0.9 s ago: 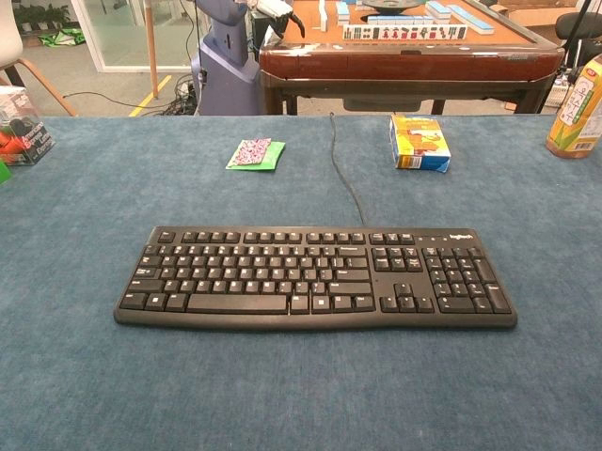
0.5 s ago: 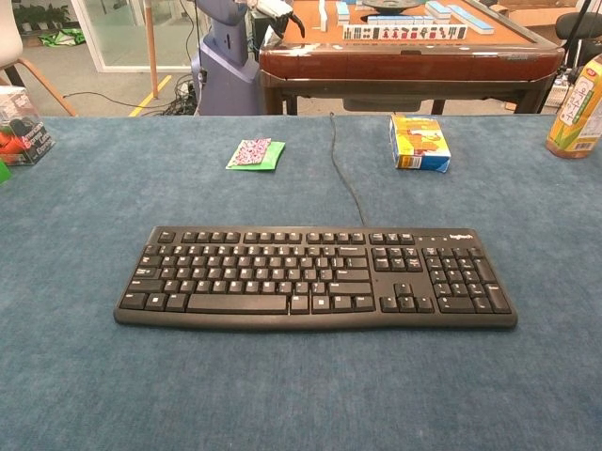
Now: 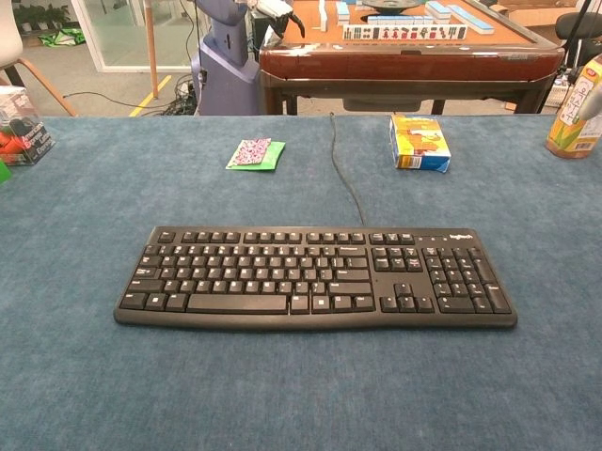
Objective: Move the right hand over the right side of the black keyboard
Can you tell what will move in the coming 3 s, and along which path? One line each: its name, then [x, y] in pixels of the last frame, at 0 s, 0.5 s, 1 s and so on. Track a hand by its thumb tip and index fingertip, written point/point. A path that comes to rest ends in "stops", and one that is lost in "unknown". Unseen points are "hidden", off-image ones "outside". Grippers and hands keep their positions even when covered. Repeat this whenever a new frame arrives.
white robot hand: [600, 122]/[578, 116] [461, 125]/[416, 135] [412, 170]/[377, 183] [382, 199]/[354, 212] [369, 214]/[344, 228] [364, 223]/[339, 236] [376, 189]/[350, 205]

